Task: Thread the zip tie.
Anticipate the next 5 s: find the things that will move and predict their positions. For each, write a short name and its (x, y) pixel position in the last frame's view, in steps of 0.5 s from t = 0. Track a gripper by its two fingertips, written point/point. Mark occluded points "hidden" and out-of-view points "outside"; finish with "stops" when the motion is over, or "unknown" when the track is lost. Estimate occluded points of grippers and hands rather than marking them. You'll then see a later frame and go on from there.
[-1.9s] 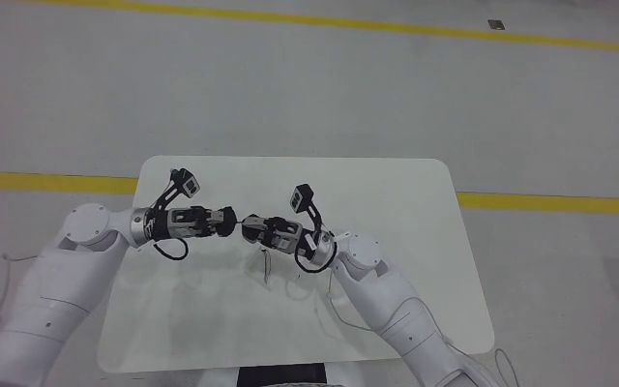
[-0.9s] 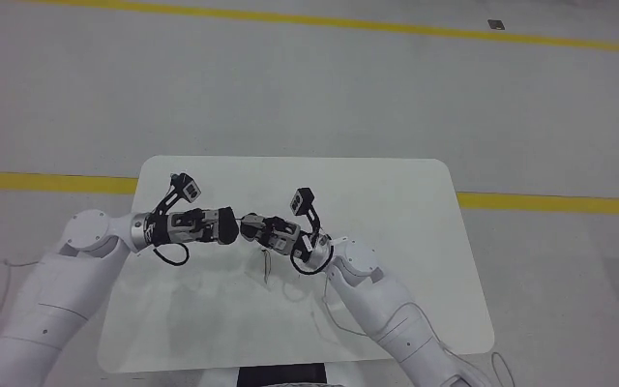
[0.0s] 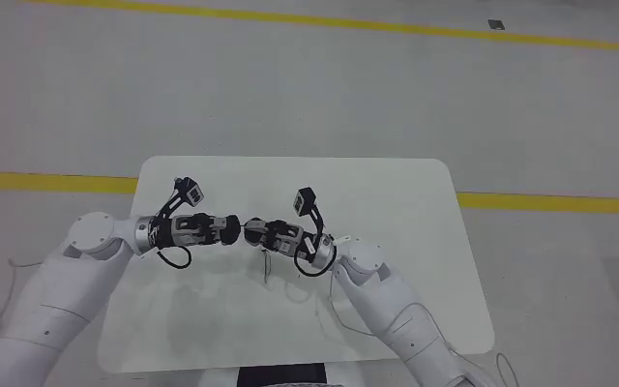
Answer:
black zip tie: (234, 226) (228, 228) (226, 228) (220, 228) (217, 227) (193, 207) (171, 191) (166, 189) stops
robot's left gripper: (240, 227)/(238, 222) (240, 226)/(240, 225) (240, 226)/(240, 226) (236, 225)/(236, 225) (232, 226)/(232, 225) (212, 204)/(211, 204) (182, 183)/(182, 183) stops
robot's right gripper: (244, 225)/(244, 226) (242, 228)/(242, 228) (241, 228)/(241, 229) (256, 206)/(252, 230) (268, 196)/(260, 231) (268, 196)/(260, 231) (266, 196)/(261, 230) (239, 248)/(283, 248) (230, 261)/(275, 255) (232, 273)/(280, 260) (236, 274)/(284, 257)

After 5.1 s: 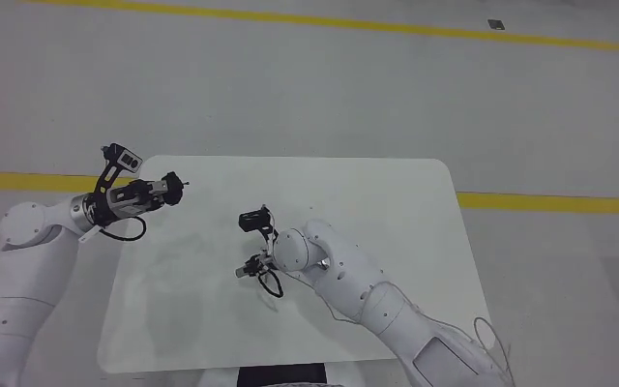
black zip tie: (265, 266) (265, 266) (265, 266) hidden hidden hidden hidden hidden (260, 260) (254, 247) (250, 236)
robot's right gripper: (235, 274)/(283, 258) (232, 274)/(282, 260) (234, 273)/(282, 257) (259, 266)/(266, 263) (262, 266)/(263, 265) (265, 265)/(266, 264) (265, 265)/(266, 265) (265, 261)/(265, 261) (263, 258)/(264, 258) (254, 244)/(255, 244) (250, 239)/(251, 239)

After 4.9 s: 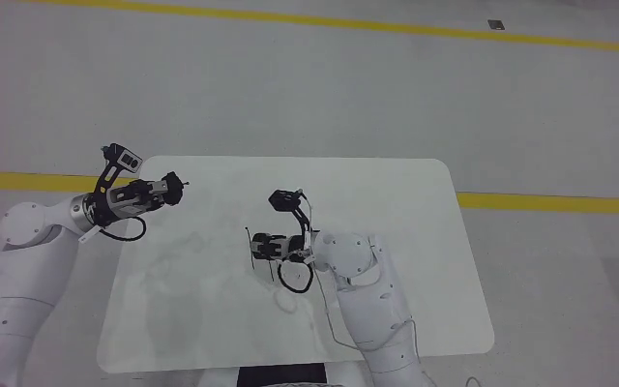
black zip tie: (166, 189) (166, 189) (166, 189) (187, 185) (203, 182) (208, 183) stops
black zip tie: (251, 248) (247, 192) (248, 182) (239, 170) (235, 163) (234, 163) (235, 164) (232, 165) (232, 166) stops
robot's left gripper: (182, 183)/(182, 183) (182, 183)/(182, 183) (182, 183)/(182, 183) (204, 177)/(204, 177) (219, 176)/(219, 175) stops
robot's right gripper: (251, 246)/(251, 246) (247, 190)/(248, 190) (250, 176)/(251, 175) (241, 162)/(242, 162) (238, 158)/(239, 158) (237, 158)/(237, 157) (238, 159)/(238, 159) (235, 161)/(236, 161) (232, 161)/(233, 161) (233, 162)/(234, 162) (230, 166)/(231, 166)

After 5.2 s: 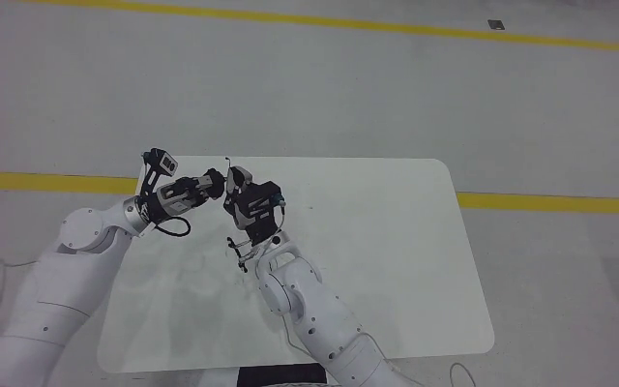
black zip tie: (209, 184) (209, 184) (209, 184) (209, 184) (203, 181) (198, 178) stops
black zip tie: (228, 171) (229, 170) (227, 174) (229, 175) (221, 167) (213, 158) (210, 155) stops
robot's left gripper: (223, 177)/(223, 177) (223, 177)/(223, 177) (223, 177)/(223, 177) (223, 177)/(223, 177) (223, 177)/(223, 177) (210, 170)/(209, 169) (204, 165)/(204, 164) (202, 163)/(202, 162) (208, 168)/(207, 167) stops
robot's right gripper: (230, 167)/(231, 167) (231, 166)/(232, 166) (229, 171)/(230, 171) (224, 174)/(253, 163) (214, 191)/(277, 161) (222, 197)/(276, 160) (221, 202)/(273, 164) (220, 203)/(273, 164) (217, 197)/(272, 160) (215, 187)/(240, 169) (213, 177)/(228, 166)

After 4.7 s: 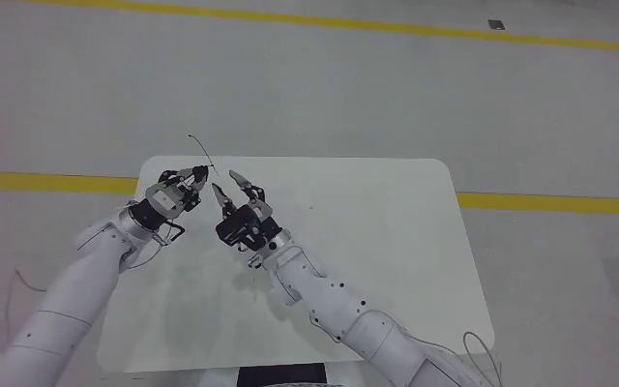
black zip tie: (207, 154) (207, 154) (205, 155) (206, 159) (213, 163) (219, 166) (223, 168) (226, 170) (230, 171) (233, 172) (239, 172)
robot's right gripper: (212, 184)/(235, 167) (212, 176)/(226, 166) (217, 169)/(219, 167) (224, 167)/(224, 167) (232, 168)/(233, 167) (238, 170)/(239, 170) (241, 172)/(242, 172) (244, 174)/(245, 174) (248, 174)/(248, 174) (251, 175)/(251, 174) (256, 174)/(257, 174)

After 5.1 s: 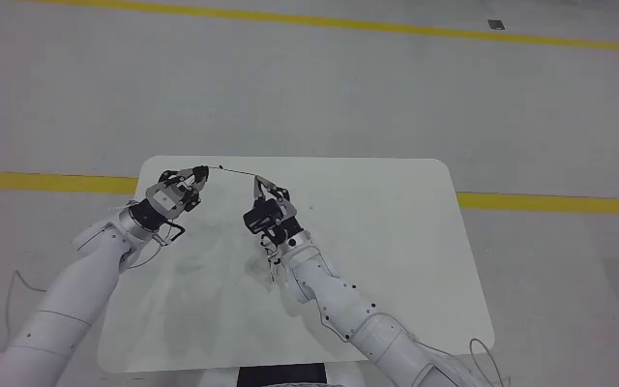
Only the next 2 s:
black zip tie: (240, 172) (216, 185) (218, 185) (212, 187) (206, 189)
robot's left gripper: (208, 168)/(207, 167) (208, 168)/(207, 167) (208, 168)/(207, 167) (203, 169)/(203, 169) (194, 173)/(193, 173)
robot's right gripper: (257, 174)/(258, 174) (248, 184)/(272, 171) (246, 197)/(298, 169) (268, 187)/(322, 165) (288, 178)/(342, 163)

